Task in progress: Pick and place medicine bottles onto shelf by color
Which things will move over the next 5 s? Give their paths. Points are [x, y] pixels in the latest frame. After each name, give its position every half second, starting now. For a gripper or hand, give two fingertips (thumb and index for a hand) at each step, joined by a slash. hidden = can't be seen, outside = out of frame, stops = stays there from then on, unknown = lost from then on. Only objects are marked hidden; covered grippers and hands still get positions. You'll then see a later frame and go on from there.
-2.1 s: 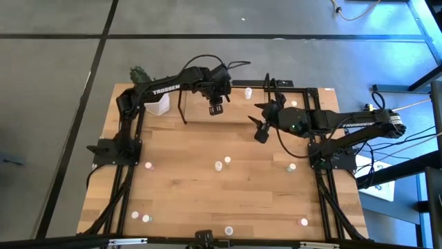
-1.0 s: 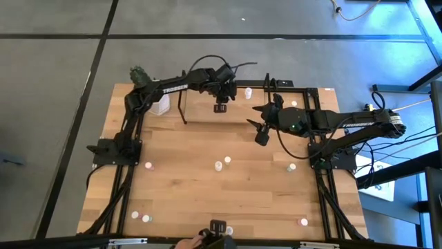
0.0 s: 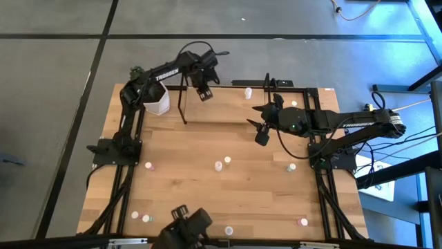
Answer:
robot's left gripper: [203, 90]/[204, 93] [199, 90]/[201, 92] [201, 90]/[202, 93] [201, 93]/[202, 95] [200, 90]/[201, 93] [199, 92]/[200, 96] [198, 93]/[200, 99] [196, 88]/[199, 96] [196, 85]/[199, 93] [199, 77]/[202, 87] [207, 84]/[207, 94]

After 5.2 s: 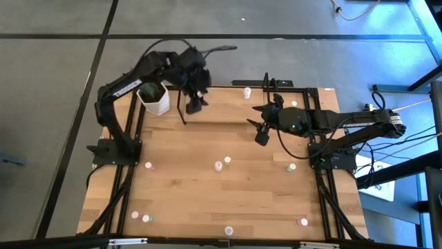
robot's left gripper: [207, 94]/[207, 105] [202, 123]/[206, 135] [197, 139]/[203, 151] [192, 145]/[197, 158] stops
robot's right gripper: [247, 119]/[252, 108] [247, 119]/[252, 108] [244, 129]/[247, 117] [239, 150]/[236, 138] [234, 161]/[230, 150] [231, 164]/[227, 154] [229, 166]/[225, 156] [228, 166]/[224, 156] [229, 167]/[225, 158] stops

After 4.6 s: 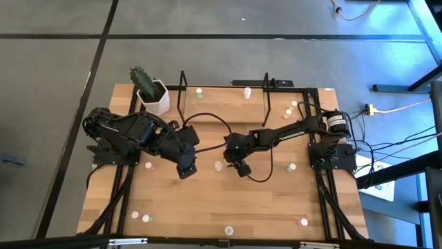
yellow medicine bottle with white cap: hidden hidden [227, 154] [225, 123] [233, 93] [231, 93] [229, 93] [230, 93] stops
hand on the right: outside outside outside outside outside [249, 246]/[257, 238] [247, 244]/[256, 236] [245, 241]/[255, 230] [248, 240]/[260, 230] stops
robot's left gripper: [190, 145]/[196, 158] [190, 145]/[196, 158] [190, 145]/[196, 158] [191, 142]/[197, 154] [193, 128]/[201, 139] [191, 106]/[202, 115] [188, 94]/[199, 103] [188, 87]/[199, 95] stops
robot's right gripper: [227, 167]/[224, 159] [227, 165]/[225, 160] [225, 156]/[225, 151] [221, 124]/[222, 119] [230, 96]/[233, 92] [229, 95]/[230, 91] [228, 96]/[229, 91] [228, 96]/[228, 92] [229, 95]/[230, 90] [231, 91]/[233, 87] [230, 91]/[232, 87]

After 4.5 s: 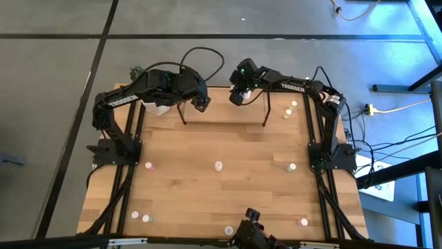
hand on the right: [249, 239]/[262, 230] [247, 238]/[260, 229] [246, 237]/[258, 227] [244, 237]/[256, 225] [244, 237]/[256, 224] [243, 237]/[257, 222] outside outside outside outside outside
robot's left gripper: [188, 85]/[199, 92] [188, 85]/[199, 92] [188, 85]/[199, 92] [188, 85]/[199, 92] [188, 85]/[199, 92] [189, 85]/[199, 93] [189, 86]/[200, 93] [189, 87]/[200, 94] [187, 93]/[198, 101] [191, 109]/[199, 119] [174, 128]/[180, 138]
robot's right gripper: [231, 91]/[233, 87] [230, 91]/[232, 87] [229, 95]/[230, 91] [229, 95]/[230, 91] [229, 96]/[230, 91] [229, 96]/[231, 88] [229, 95]/[232, 87] [231, 92]/[234, 84] [233, 91]/[234, 81] [238, 113]/[236, 101] [236, 133]/[232, 121]

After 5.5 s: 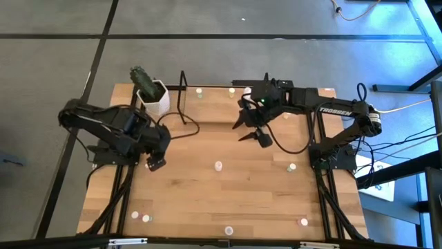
robot's left gripper: [154, 150]/[160, 161] [147, 159]/[154, 168] [145, 159]/[152, 169] [144, 157]/[150, 166] [145, 159]/[151, 168] [146, 161]/[153, 170] [146, 163]/[153, 172] [148, 164]/[153, 170] [149, 167]/[151, 170] [162, 167]/[165, 170] [176, 152]/[177, 156]

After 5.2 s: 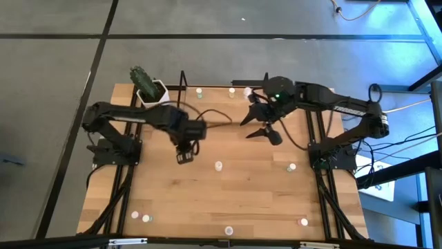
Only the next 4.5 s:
robot's left gripper: [187, 144]/[187, 149] [204, 135]/[203, 139] [210, 138]/[210, 141] [213, 138]/[213, 142] [213, 141]/[213, 145] [213, 140]/[214, 147] [212, 139]/[213, 148] [212, 140]/[213, 149] [211, 134]/[212, 143] [204, 122]/[207, 132]
robot's right gripper: [246, 137]/[241, 126] [252, 130]/[248, 118] stops

